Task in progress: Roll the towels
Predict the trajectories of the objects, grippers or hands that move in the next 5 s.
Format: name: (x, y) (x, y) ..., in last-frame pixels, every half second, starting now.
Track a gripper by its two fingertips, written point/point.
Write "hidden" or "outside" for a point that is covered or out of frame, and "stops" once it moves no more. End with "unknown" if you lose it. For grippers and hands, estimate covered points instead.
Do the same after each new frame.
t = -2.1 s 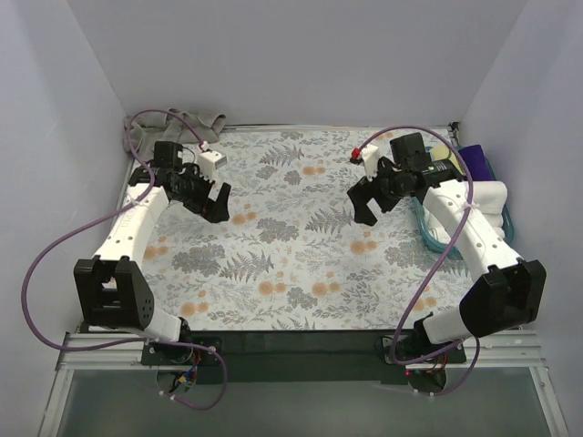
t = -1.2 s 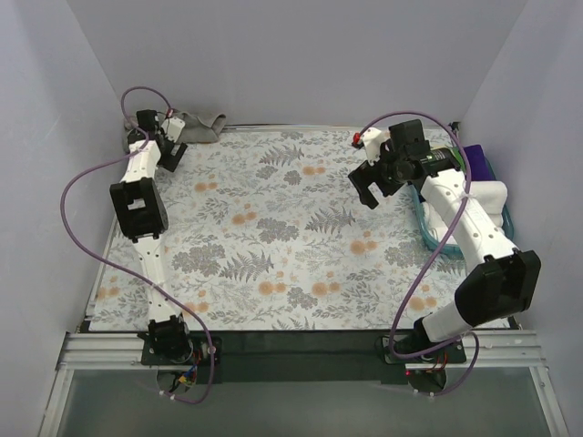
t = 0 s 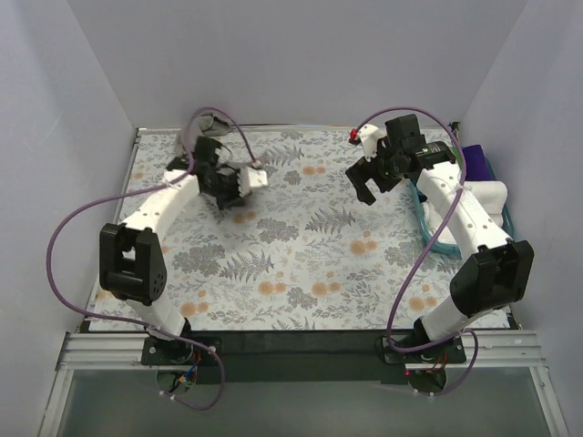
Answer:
grey towel: (206, 150) (261, 211) (271, 223) (271, 223) (275, 223) (280, 222) (278, 228) (272, 237) (271, 239) (271, 241) (274, 246)
robot's left gripper: (247, 213)/(247, 213) (258, 197)/(263, 199) (227, 197)/(236, 196) (202, 210)/(202, 210) (235, 181)/(246, 181) (224, 184)/(231, 185) (180, 224)/(181, 224) (169, 252)/(185, 242) (176, 224)/(191, 217) (186, 240)/(192, 237) (184, 246)/(184, 246)
robot's right gripper: (359, 197)/(381, 177) (353, 203)/(367, 191) (325, 227)/(332, 219) (338, 230)/(345, 222) (343, 227)/(350, 219) (345, 226)/(353, 218) (357, 220)/(364, 211) (357, 217)/(367, 203) (330, 253)/(334, 242) (349, 276)/(349, 275) (377, 280)/(376, 279)

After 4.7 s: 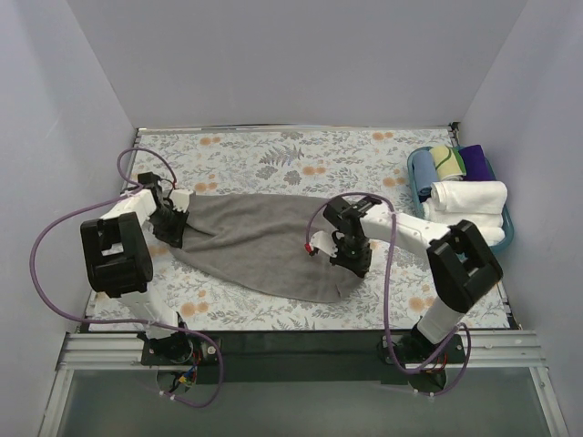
grey towel: (271, 242) (275, 248) (277, 253) (271, 252) (271, 252) (282, 248) (304, 239) (304, 239) (304, 239) (282, 204) (268, 163)
robot's left gripper: (188, 248)/(189, 248) (178, 246)/(178, 246) (162, 242)/(178, 235) (153, 204)/(168, 202) (147, 207)/(163, 206) (139, 195)/(156, 193) (149, 203)/(164, 201) (160, 187)/(173, 183) (186, 189)/(196, 184) (188, 193)/(188, 193) (140, 121)/(140, 121)
robot's right gripper: (361, 277)/(361, 277) (372, 268)/(372, 265) (348, 226)/(351, 216) (366, 217)/(376, 205) (361, 224)/(370, 216) (363, 215)/(368, 212) (396, 196)/(396, 196) (390, 197)/(390, 197) (391, 196)/(391, 196) (392, 195)/(392, 195) (406, 133)/(406, 133)

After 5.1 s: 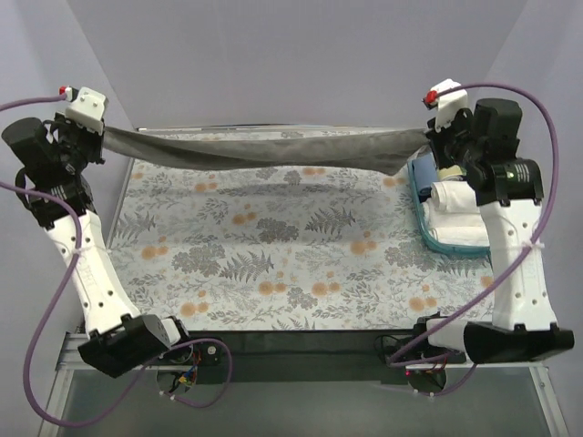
grey towel: (266, 152) (271, 186) (275, 220) (275, 216) (276, 211) stops
robot's left gripper: (113, 127)/(113, 127) (110, 134)/(110, 133) (165, 172)/(166, 171) (171, 159)/(179, 156) (165, 182)/(172, 180) (175, 245)/(175, 245) (165, 248)/(165, 248) (161, 253)/(161, 253) (161, 253)/(161, 253) (150, 250)/(150, 250) (154, 242)/(154, 242)
robot's right gripper: (430, 142)/(430, 142) (427, 159)/(427, 159) (392, 174)/(392, 174) (383, 163)/(396, 155) (388, 171)/(398, 163) (398, 235)/(398, 235) (400, 246)/(400, 246) (398, 233)/(398, 233) (394, 246)/(394, 246) (398, 247)/(398, 247) (396, 252)/(396, 252)

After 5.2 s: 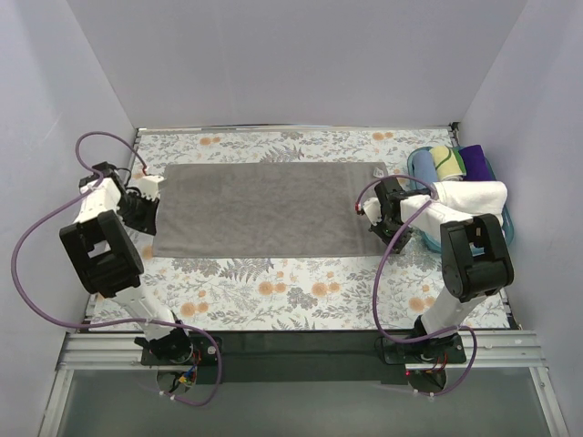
grey towel: (274, 210) (274, 210) (266, 223) (266, 223) (266, 223) (266, 223) (266, 223) (266, 223) (265, 220) (263, 223) (262, 235)
robot's left gripper: (162, 236)/(163, 235) (169, 254)/(169, 254) (155, 261)/(155, 261) (132, 184)/(143, 178) (160, 167)/(171, 163) (158, 163)/(170, 158) (162, 169)/(173, 164) (167, 173)/(173, 169) (171, 171)/(172, 171) (162, 167)/(162, 167) (147, 188)/(147, 187)
robot's right gripper: (396, 251)/(396, 251) (395, 252)/(395, 252) (384, 272)/(384, 271) (374, 197)/(377, 195) (379, 180)/(383, 178) (377, 180)/(384, 178) (377, 180)/(377, 180) (377, 180)/(377, 180) (377, 179)/(377, 179) (380, 170)/(380, 170) (386, 195)/(386, 195)

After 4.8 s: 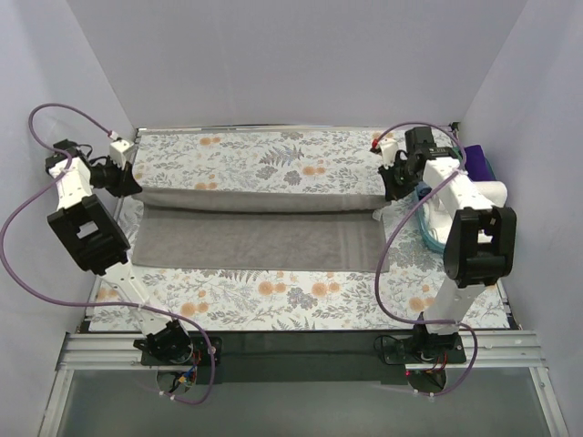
grey towel: (262, 230) (262, 241) (261, 243) (259, 246) (260, 244) stops
robot's left gripper: (147, 192)/(147, 192) (155, 249)/(156, 249) (146, 233)/(147, 233) (142, 236)/(142, 236) (148, 251)/(149, 251) (144, 237)/(144, 237) (146, 226)/(146, 226) (145, 236)/(146, 236) (149, 247)/(149, 246) (148, 256)/(152, 255) (156, 251)/(159, 251)
robot's right gripper: (387, 198)/(387, 198) (390, 238)/(390, 238) (390, 228)/(390, 228) (385, 264)/(385, 264) (385, 265)/(385, 265) (385, 235)/(385, 235) (389, 221)/(389, 221) (390, 238)/(390, 238) (391, 242)/(391, 242) (387, 251)/(398, 240) (376, 248)/(381, 242)

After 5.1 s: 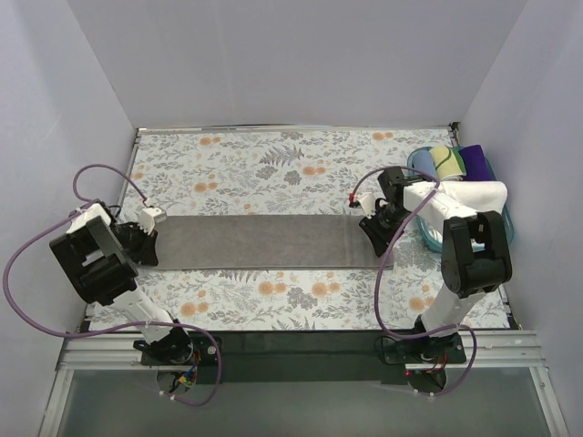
grey towel: (262, 242) (262, 242) (262, 242) (262, 237) (261, 235) (261, 235) (258, 235) (254, 236) (249, 237) stops
robot's left gripper: (163, 267)/(164, 267) (158, 263)/(158, 262) (162, 237)/(163, 237) (164, 251)/(165, 250) (159, 243)/(171, 235) (158, 241)/(170, 233) (153, 238)/(174, 224) (149, 230)/(171, 216) (146, 232)/(167, 214) stops
robot's right gripper: (377, 254)/(382, 249) (376, 246)/(380, 242) (370, 230)/(370, 230) (367, 208)/(370, 206) (376, 217)/(386, 215) (376, 226)/(382, 225) (386, 224)/(386, 224) (350, 217)/(350, 217) (312, 227)/(312, 227) (306, 229)/(306, 229) (300, 224)/(307, 222)

